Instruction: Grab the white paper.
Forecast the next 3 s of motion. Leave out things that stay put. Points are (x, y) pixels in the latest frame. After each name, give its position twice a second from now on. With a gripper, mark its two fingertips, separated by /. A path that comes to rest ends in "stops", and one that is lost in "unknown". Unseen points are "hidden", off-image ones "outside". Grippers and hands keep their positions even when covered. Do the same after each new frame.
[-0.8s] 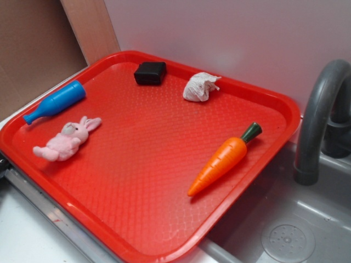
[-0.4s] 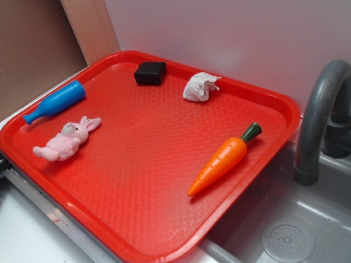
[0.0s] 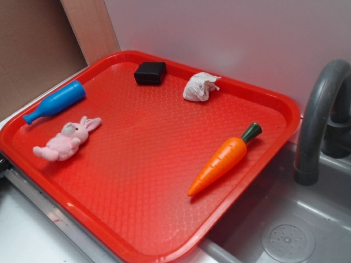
crumpled white paper: (200, 87) (200, 87) (200, 87) (200, 87) (200, 87) (194, 89) (187, 90)
robot's right gripper: outside (23, 14)/(43, 12) (97, 41)/(120, 38) (150, 57)/(175, 58) (165, 50)/(190, 51) (166, 56)/(191, 56) (172, 62)/(188, 64)

